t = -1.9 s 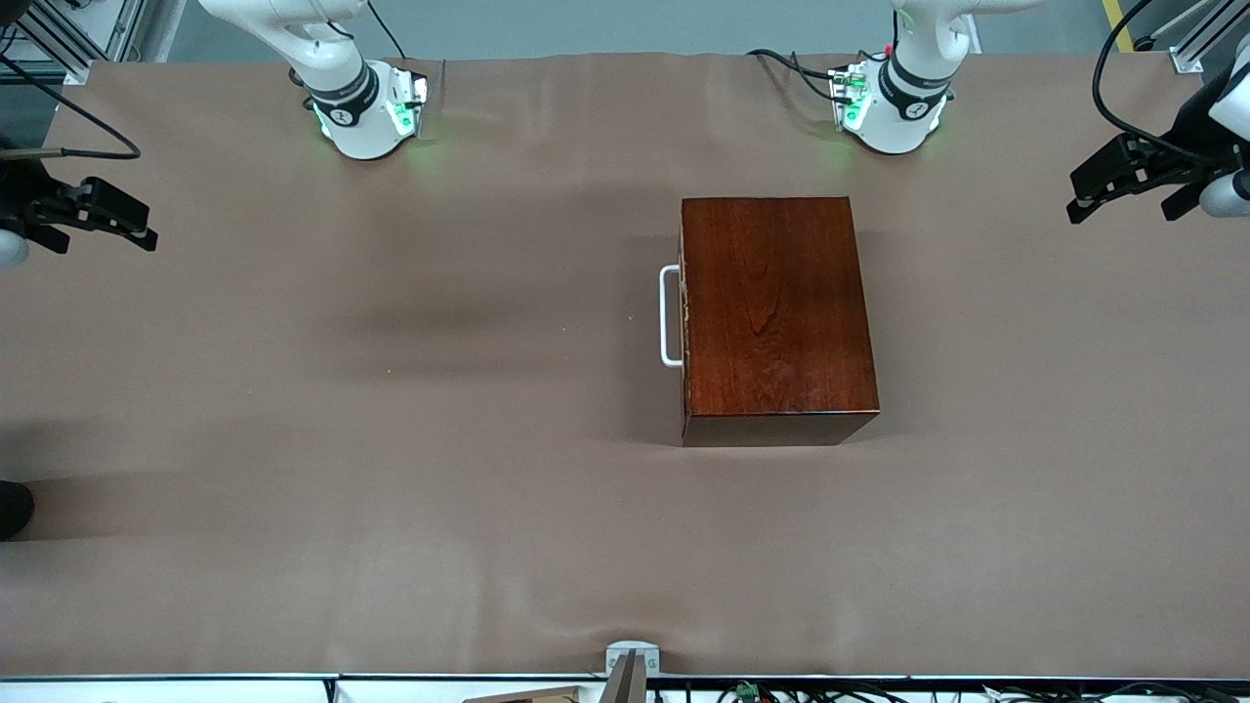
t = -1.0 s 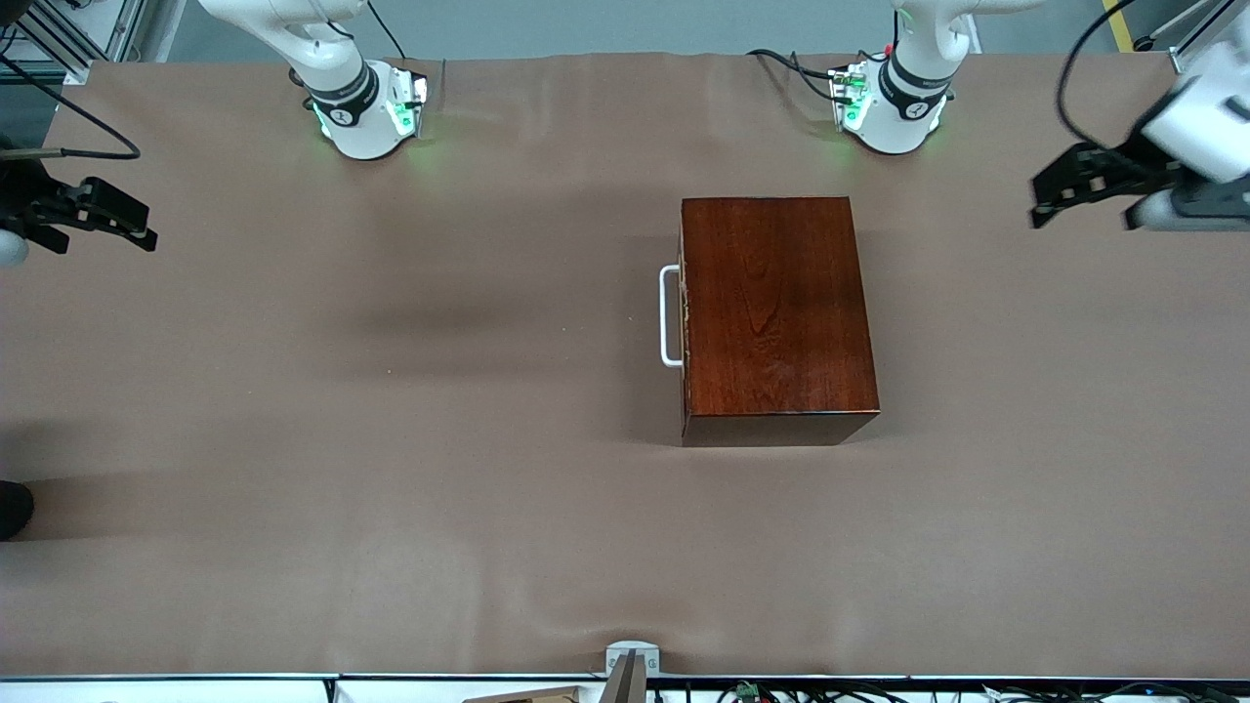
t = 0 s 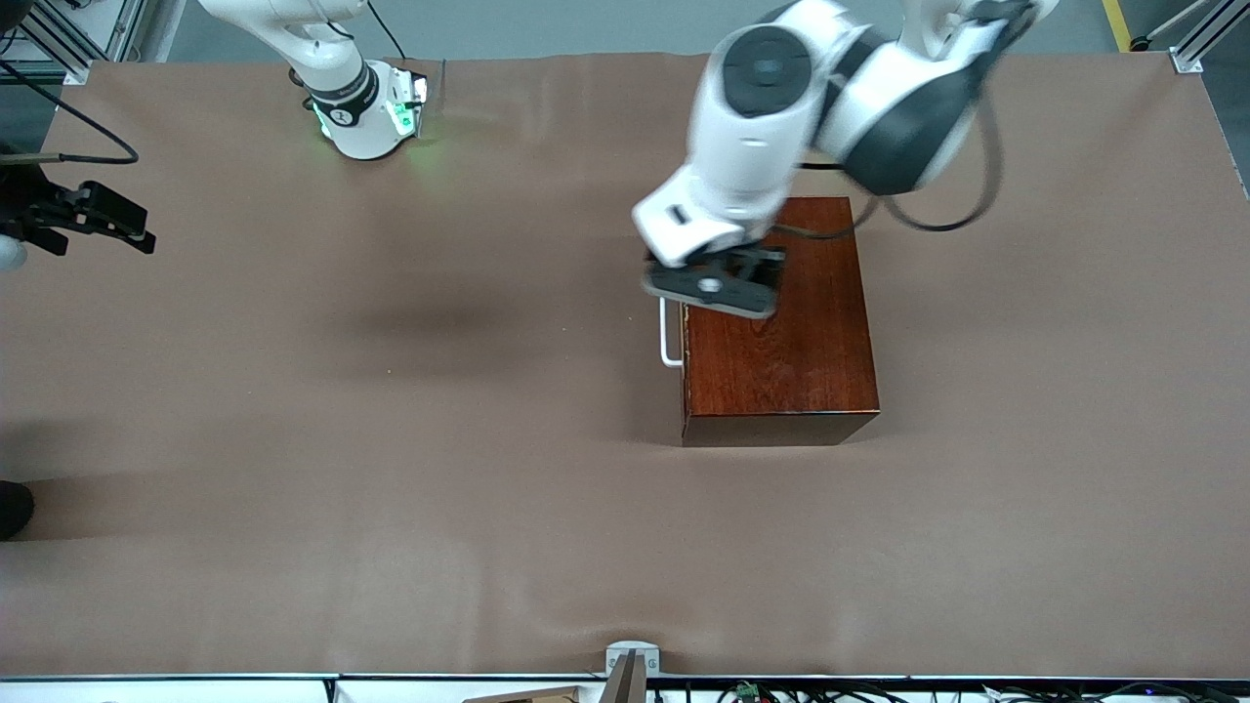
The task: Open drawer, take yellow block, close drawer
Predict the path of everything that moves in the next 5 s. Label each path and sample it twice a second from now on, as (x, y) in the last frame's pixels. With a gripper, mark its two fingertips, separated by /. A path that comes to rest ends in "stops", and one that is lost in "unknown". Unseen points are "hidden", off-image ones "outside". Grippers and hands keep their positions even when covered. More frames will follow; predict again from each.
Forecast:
wooden drawer with white handle: (764, 318) (764, 318) (764, 318) (764, 318) (764, 318) (764, 318) (764, 318) (762, 318) (757, 318) (745, 319) (723, 320)
robot's left gripper: (677, 276)/(747, 292) (581, 278)/(646, 291) (542, 273)/(603, 283) (547, 276)/(603, 284) (578, 284)/(632, 283) (605, 301)/(657, 293) (619, 305)/(669, 299) (617, 309)/(667, 304) (609, 311)/(659, 305) (596, 313)/(647, 307) (574, 315)/(627, 309)

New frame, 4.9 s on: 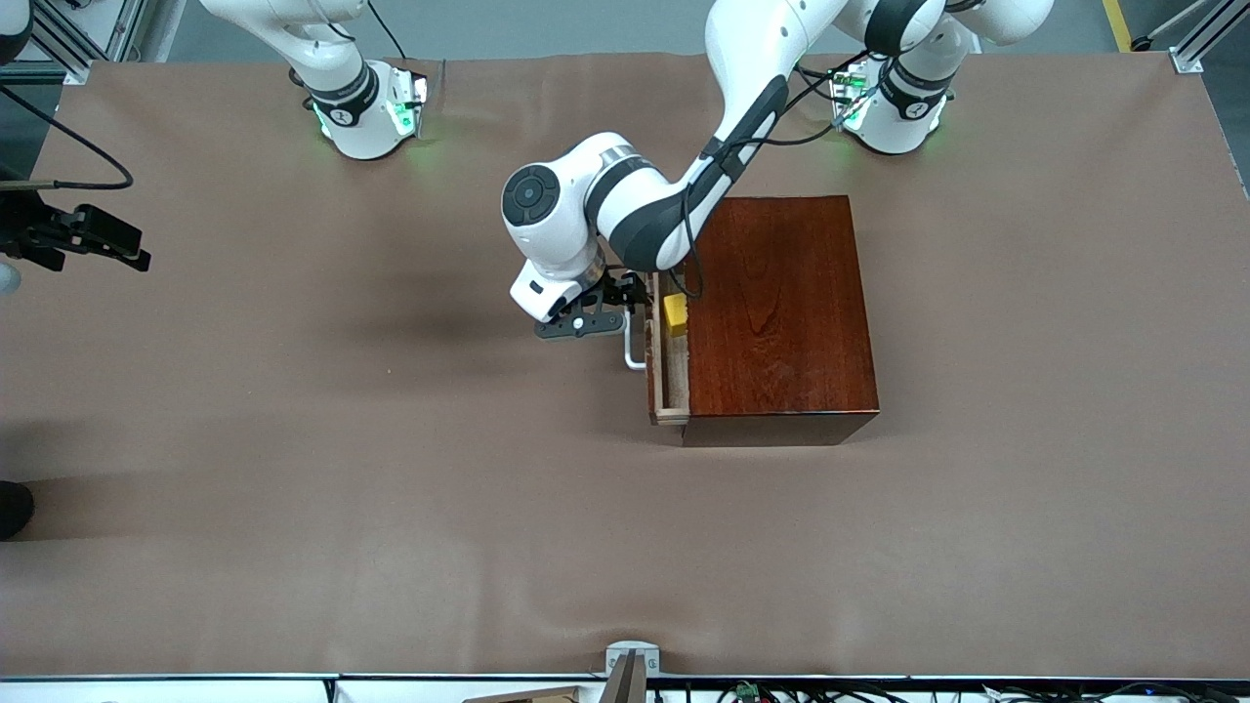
wooden drawer with white handle: (728, 320) (706, 320) (683, 320) stops
yellow block: (682, 312) (659, 313) (636, 314) stops
robot's left gripper: (578, 315)/(630, 309) (564, 317)/(617, 310) (528, 314)/(582, 309) (520, 317)/(574, 312) (513, 303)/(570, 298) (622, 314)/(690, 299) (841, 322)/(920, 310) (1000, 299)/(1086, 295) (1054, 275)/(1139, 278) (1031, 264)/(1114, 273) (1031, 265)/(1116, 274)
robot's right gripper: (65, 263)/(144, 264) (61, 259)/(140, 260) (64, 251)/(142, 253) (66, 256)/(143, 258) (83, 286)/(156, 289) (112, 282)/(177, 298) (199, 257)/(254, 291) (279, 246)/(322, 295) (429, 261)/(456, 318) (526, 281)/(538, 339) (600, 277)/(604, 332)

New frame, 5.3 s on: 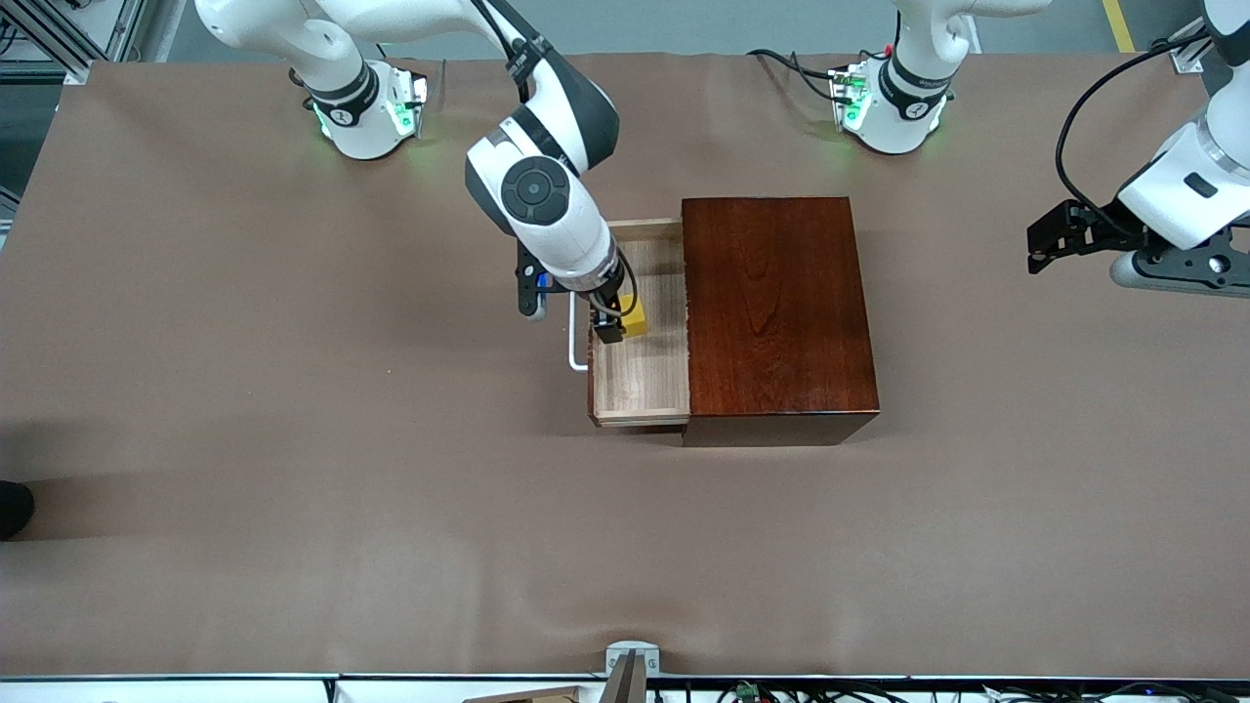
yellow block: (627, 314) (627, 314) (627, 314) (629, 315) (575, 324) (457, 317) (395, 331) (332, 345) (276, 357) (277, 357) (286, 354)
robot's left gripper: (1035, 267)/(1120, 276) (1034, 269)/(1120, 277) (1031, 268)/(1116, 277) (1035, 269)/(1121, 277) (1035, 270)/(1121, 279) (1024, 268)/(1110, 279) (1012, 266)/(1098, 279) stops
robot's right gripper: (615, 276)/(619, 330) (622, 280)/(626, 333) (632, 293)/(635, 326) (636, 299)/(639, 330) (576, 310)/(580, 345) (454, 303)/(470, 336) (377, 306)/(402, 330) (295, 336)/(323, 347) (263, 349)/(292, 353) (264, 351)/(292, 354) (275, 348)/(302, 350)

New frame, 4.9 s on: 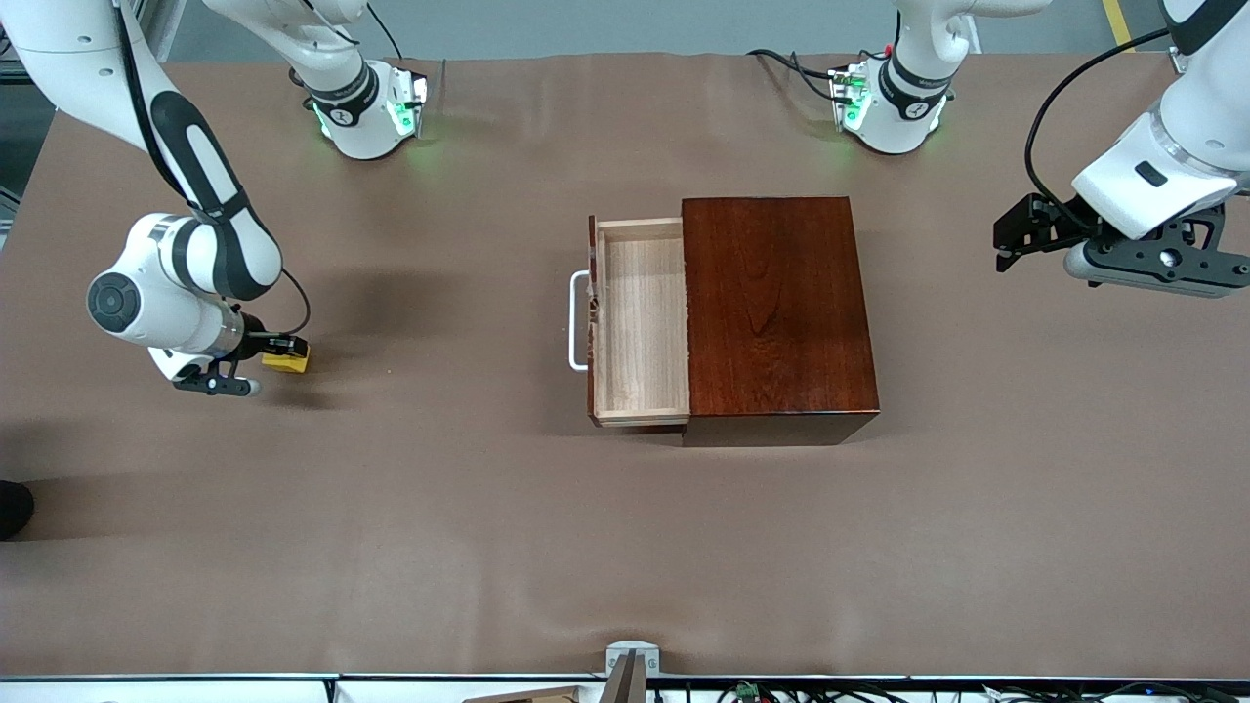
wooden drawer with white handle: (674, 320) (674, 320) (674, 320) (674, 320) (674, 320) (674, 320) (674, 320) (674, 320) (684, 320) (711, 319) (738, 319)
robot's left gripper: (1003, 266)/(1088, 280) (1005, 267)/(1090, 280) (972, 269)/(1056, 286) (793, 286)/(867, 297) (609, 327)/(676, 318) (484, 328)/(537, 308) (473, 336)/(511, 307) (511, 340)/(541, 304) (531, 336)/(559, 297) (551, 336)/(576, 293) (603, 355)/(627, 310)
robot's right gripper: (273, 348)/(300, 351) (265, 343)/(309, 348) (228, 337)/(279, 341) (133, 307)/(197, 309) (57, 259)/(134, 258) (39, 250)/(125, 247) (40, 253)/(126, 241) (31, 242)/(116, 225) (18, 239)/(106, 223) (25, 232)/(111, 220) (27, 231)/(112, 220)

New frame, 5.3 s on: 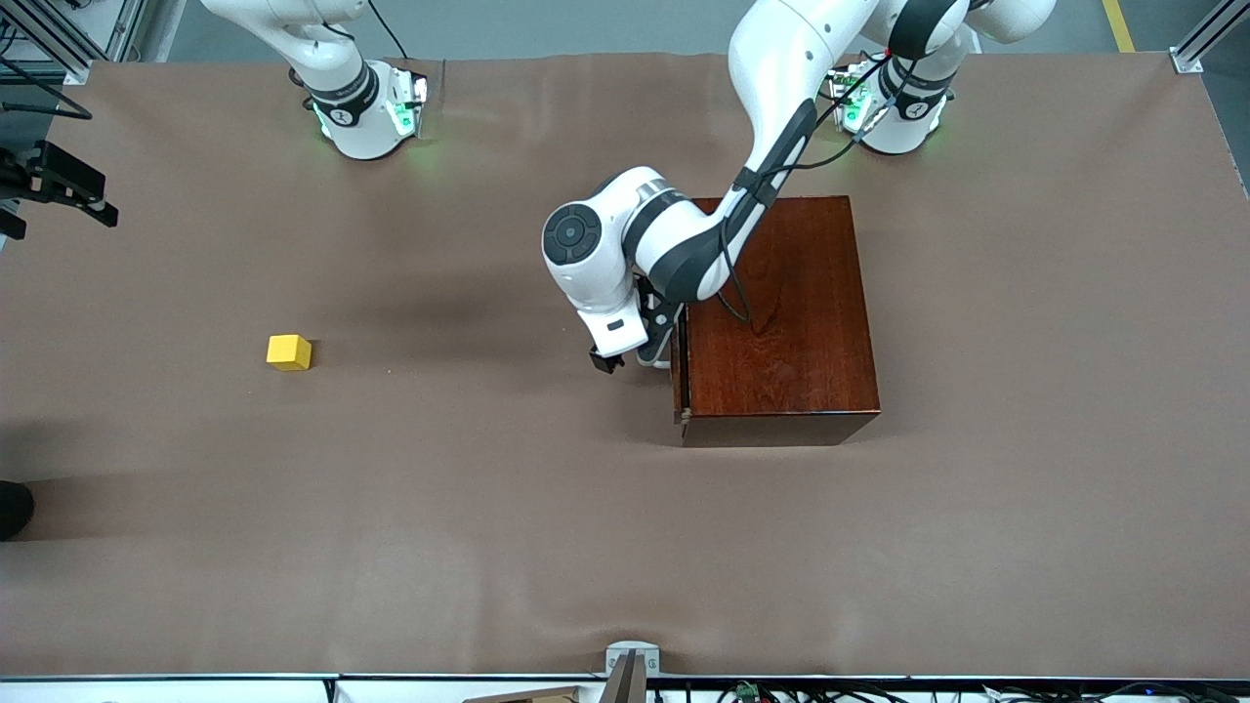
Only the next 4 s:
robot's left gripper: (620, 361)/(642, 314) (634, 365)/(655, 317) (631, 363)/(656, 317) (611, 341)/(651, 297) (729, 314)/(794, 280) (915, 271)/(995, 256) (1024, 221)/(1109, 217) (1024, 201)/(1109, 197) (1058, 192)/(1143, 188)

